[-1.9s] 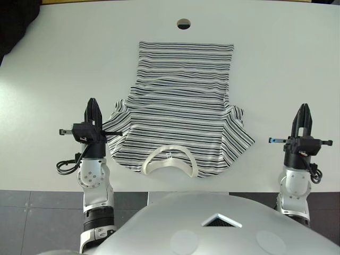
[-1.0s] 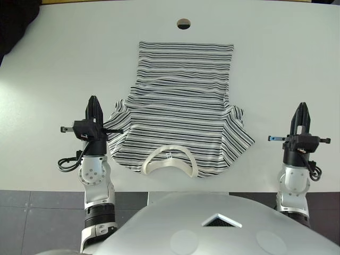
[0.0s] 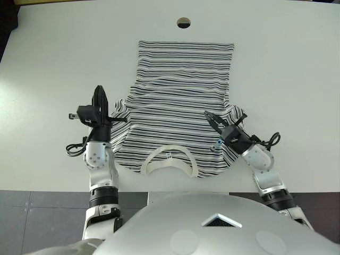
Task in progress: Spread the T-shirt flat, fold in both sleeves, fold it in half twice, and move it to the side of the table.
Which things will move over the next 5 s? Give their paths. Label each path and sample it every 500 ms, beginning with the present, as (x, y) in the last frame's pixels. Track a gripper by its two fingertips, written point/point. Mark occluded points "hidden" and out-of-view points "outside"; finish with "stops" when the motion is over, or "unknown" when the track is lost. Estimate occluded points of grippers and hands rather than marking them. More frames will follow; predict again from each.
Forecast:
black and white striped T-shirt: (180, 112) (180, 113) (184, 113) (186, 113) (186, 113) (189, 111) stops
left gripper: (98, 86)/(101, 86) (99, 86)/(101, 86) (104, 114)/(110, 117) (110, 125)/(119, 132) (117, 132)/(121, 135) (147, 130)/(149, 133) (166, 130)/(172, 137) (161, 124)/(167, 130) (151, 117)/(155, 121) (141, 110)/(144, 112) (141, 110)/(143, 112)
right gripper: (204, 113)/(206, 111) (208, 136)/(209, 134) (218, 140)/(218, 137) (222, 138)/(222, 136) (239, 92)/(241, 89) (245, 83)/(247, 81) (253, 111)/(259, 106) (253, 121)/(259, 117) (251, 125)/(254, 122) (248, 129)/(250, 127) (230, 133)/(231, 131)

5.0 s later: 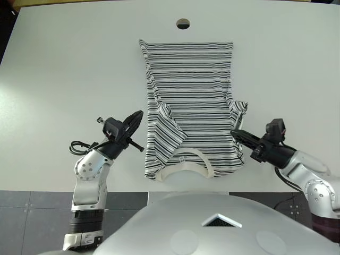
black and white striped T-shirt: (191, 109) (190, 109) (190, 109) (190, 109) (190, 109) (190, 113) (196, 130) (193, 97) (195, 90) stops
left gripper: (141, 110)/(143, 112) (152, 118)/(154, 120) (152, 115)/(157, 122) (136, 134)/(140, 149) (158, 154)/(154, 168) (159, 165)/(158, 168) (149, 166)/(149, 169) (142, 79)/(144, 82) (158, 53)/(160, 55) (157, 42)/(162, 45) (169, 82)/(172, 85)
right gripper: (230, 133)/(231, 131) (209, 138)/(211, 134) (224, 170)/(228, 148) (245, 158)/(244, 133) (233, 167)/(226, 146) (229, 165)/(227, 162) (237, 178)/(237, 175) (235, 101)/(236, 97) (239, 70)/(242, 65) (237, 53)/(241, 49) (231, 59)/(233, 56)

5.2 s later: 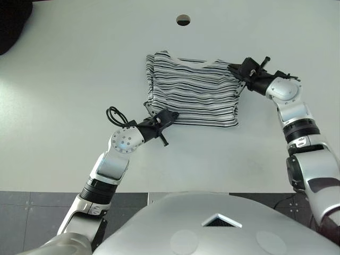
black and white striped T-shirt: (194, 90) (184, 96) (178, 108) (179, 110) (178, 114) (169, 122) (169, 123) (169, 123) (171, 125) (172, 126) (173, 123)
left gripper: (177, 113)/(178, 114) (153, 101)/(155, 103) (144, 92)/(145, 94) (160, 109)/(161, 111) (175, 153)/(175, 155) (151, 138)/(152, 145) (149, 141)/(149, 151) (147, 144)/(145, 157) (148, 143)/(145, 154) (149, 139)/(147, 144) (144, 123)/(144, 125)
right gripper: (227, 67)/(228, 65) (223, 104)/(223, 102) (213, 139)/(213, 137) (217, 129)/(217, 127) (232, 113)/(232, 111) (223, 133)/(222, 125) (213, 145)/(209, 136) (204, 156)/(197, 147) (201, 154)/(195, 146) (203, 141)/(202, 136) (204, 121)/(205, 116)

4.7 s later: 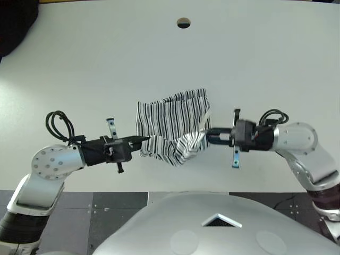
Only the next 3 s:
black and white striped T-shirt: (173, 126) (173, 120) (173, 114) (173, 107) (167, 103) (218, 98) (290, 94)
left gripper: (150, 138)/(148, 140) (140, 113)/(141, 116) (130, 89)/(133, 91) (120, 64)/(126, 66) (109, 71)/(113, 72) (99, 79)/(101, 79) (90, 87)/(92, 87)
right gripper: (204, 137)/(204, 132) (204, 110)/(206, 105) (204, 83)/(208, 77) (204, 57)/(210, 50) (172, 85)/(174, 81) (214, 90)/(216, 89) (288, 82)/(291, 81)

